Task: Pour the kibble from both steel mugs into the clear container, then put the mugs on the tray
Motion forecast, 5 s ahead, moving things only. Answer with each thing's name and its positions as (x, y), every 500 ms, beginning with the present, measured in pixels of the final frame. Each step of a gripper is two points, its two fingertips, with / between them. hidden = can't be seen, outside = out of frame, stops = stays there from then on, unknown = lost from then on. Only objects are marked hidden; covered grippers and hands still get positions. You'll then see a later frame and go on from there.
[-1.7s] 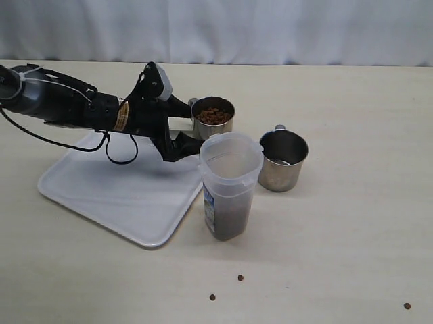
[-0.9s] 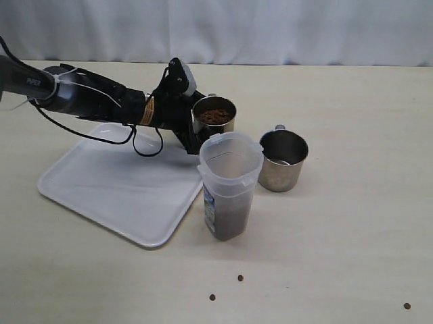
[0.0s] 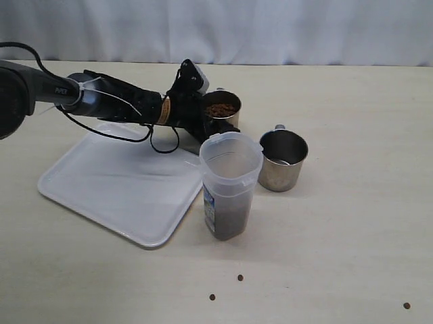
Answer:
steel mug: (221, 113) (178, 78) (132, 62) (186, 90) (188, 86) (196, 83) (207, 88) (207, 94) (206, 97) stops
robot's left gripper: (224, 108)/(236, 128) (187, 65)/(202, 81) (122, 58)/(148, 84) (169, 61)/(192, 100) (177, 66)/(193, 111) (194, 68)/(200, 116) (211, 69)/(210, 115) (213, 70)/(207, 116) (219, 80)/(205, 122) (220, 82)/(202, 121) (225, 75)/(205, 113)

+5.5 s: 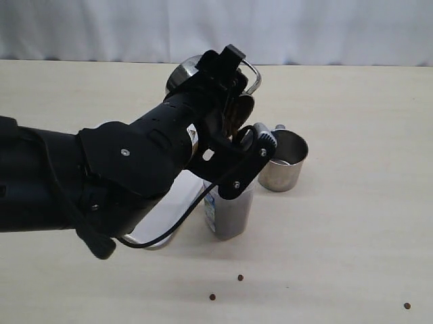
steel mug: (211, 95) (214, 90) (216, 89) (219, 87) (227, 88) (235, 91) (235, 95) (233, 100) (222, 86) (211, 71) (175, 96)
robot's left gripper: (228, 75)/(203, 110) (233, 71)/(203, 103) (235, 74)/(201, 101) (242, 74)/(203, 98) (244, 67)/(202, 86) (259, 74)/(213, 87) (265, 77)/(216, 89) (260, 87)/(211, 98) (262, 82)/(213, 96) (248, 65)/(207, 94) (153, 24)/(167, 77)

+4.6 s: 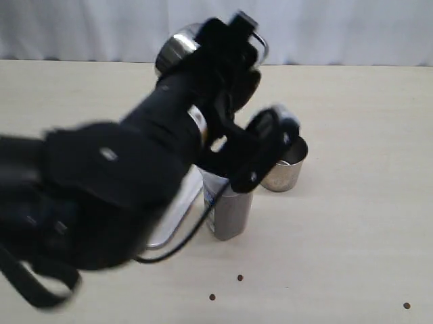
steel mug: (208, 67) (163, 106) (117, 145) (110, 140) (103, 137) stops
robot's left gripper: (225, 45)/(197, 89) (110, 55)/(134, 92) (118, 141)/(135, 161) (109, 132)/(131, 154) (71, 97)/(103, 112) (33, 78)/(34, 78) outside outside outside outside outside

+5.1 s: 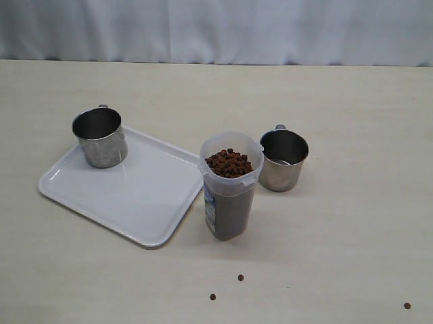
steel mug: (283, 159) (283, 159) (283, 159) (283, 159) (282, 159) (278, 150) (270, 77) (217, 73) (133, 114) (61, 148) (150, 89)
robot's right gripper: outside outside outside (293, 191)/(324, 172) (270, 177)/(295, 156) (268, 168)/(291, 151) (287, 79)/(318, 51) (106, 128)/(132, 77) (53, 138)/(80, 102) (52, 172)/(77, 135) (171, 65)/(179, 34)

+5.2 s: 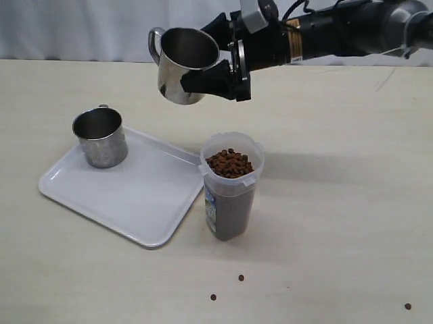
steel mug: (185, 65) (175, 107) (165, 125) (156, 140) (153, 151) (154, 154) (154, 158) stops
robot's right gripper: (182, 81)/(183, 53) (174, 120)/(174, 96) (165, 144)/(164, 121) (152, 158)/(151, 134) (150, 163)/(150, 138) (159, 142)/(159, 117) (161, 93)/(163, 71) (329, 32)/(330, 33) (430, 106)/outside outside outside

